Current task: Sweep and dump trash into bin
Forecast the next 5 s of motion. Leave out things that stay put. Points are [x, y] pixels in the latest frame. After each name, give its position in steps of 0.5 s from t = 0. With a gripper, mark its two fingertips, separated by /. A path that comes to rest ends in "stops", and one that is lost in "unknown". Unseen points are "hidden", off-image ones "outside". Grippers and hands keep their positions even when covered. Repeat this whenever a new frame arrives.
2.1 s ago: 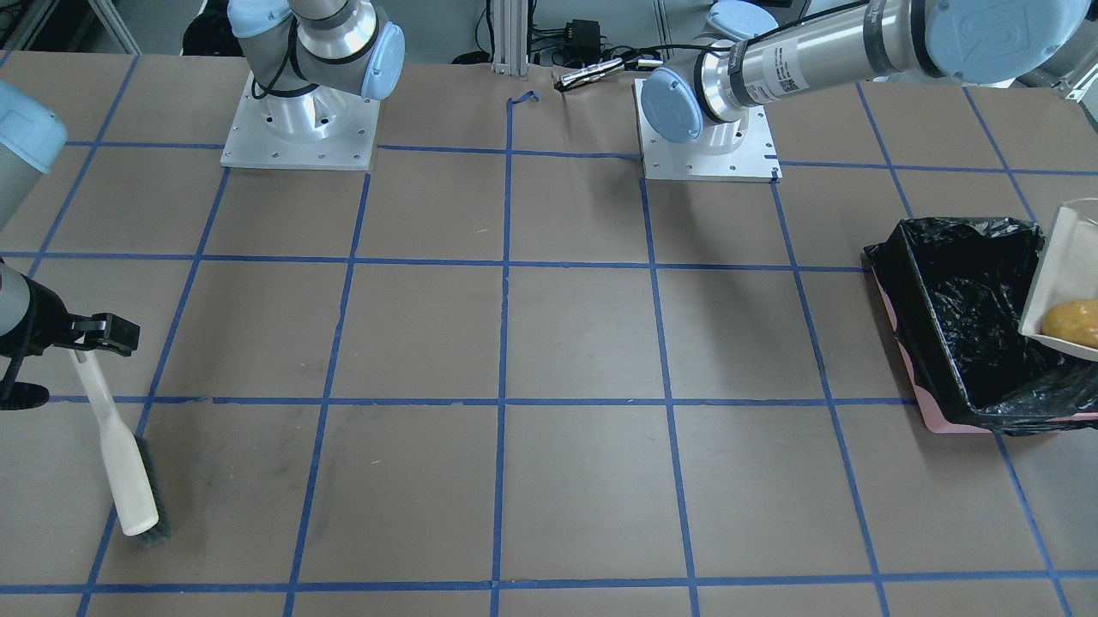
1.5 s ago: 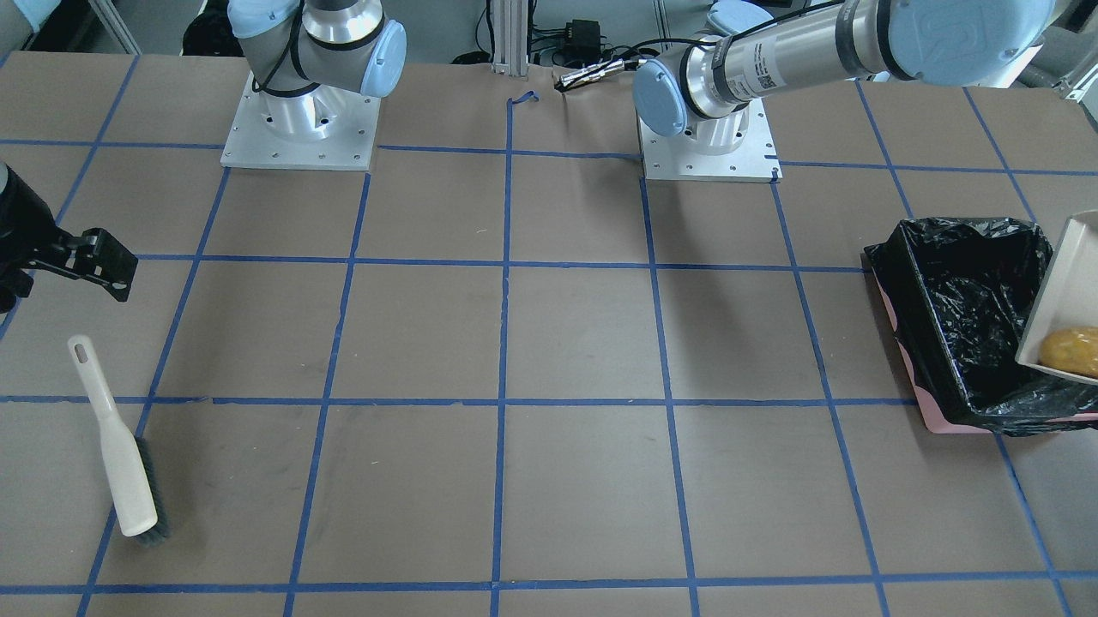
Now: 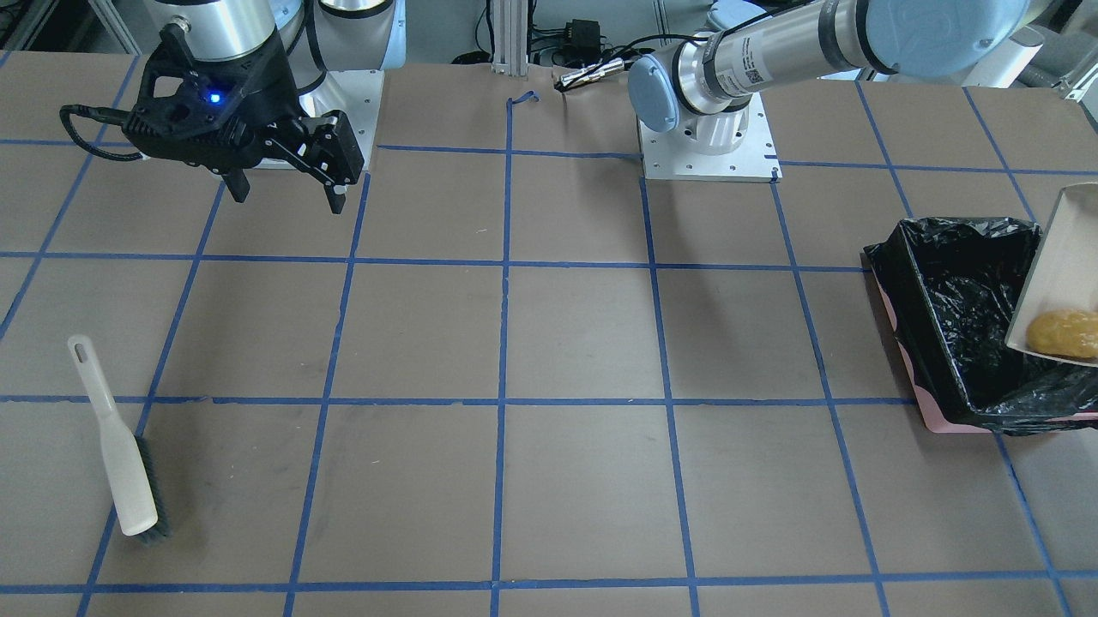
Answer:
white plastic dustpan: [1074, 274] [1074, 273] [1077, 259] [1077, 251] [1073, 248] [1069, 246] [1034, 272] [966, 327] [898, 382] [842, 425] [801, 455]
yellow-brown bread roll: [1064, 333] [1062, 331] [1068, 316] [1046, 306] [999, 302] [952, 297] [928, 294] stops
robot's left gripper: outside outside outside outside outside outside outside outside [1044, 384]/[1043, 410] [964, 459]/[966, 487] [902, 489]/[904, 516]

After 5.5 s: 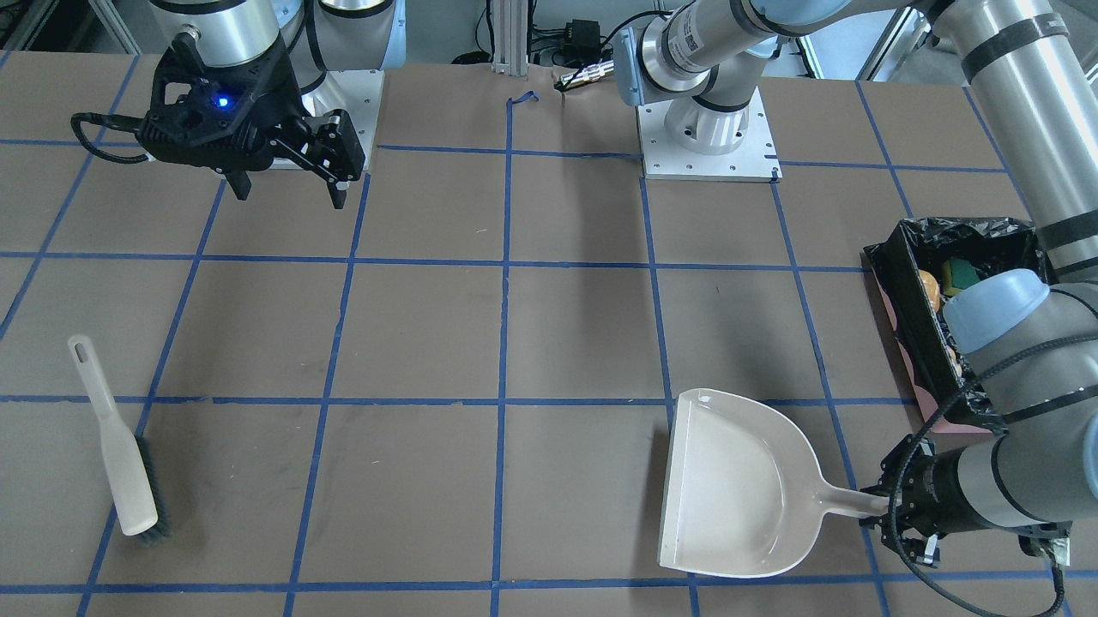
white plastic dustpan: [758, 485] [746, 485] [733, 485] [721, 485] stops
robot's left gripper: [863, 497]/[864, 523] [836, 502]/[838, 529] [814, 504]/[815, 530] [816, 498]/[814, 523] [813, 501]/[812, 528] [807, 478]/[808, 552] [860, 440]/[840, 510] [927, 375]/[873, 413] [883, 286]/[821, 306] [901, 274]/[835, 291] [930, 303]/[853, 318]
robot's right gripper: [339, 204]/[251, 194] [338, 204]/[250, 195] [338, 203]/[250, 194] [338, 203]/[250, 194] [338, 203]/[251, 194] [338, 202]/[250, 192] [322, 200]/[234, 188] [318, 208]/[231, 193] stops

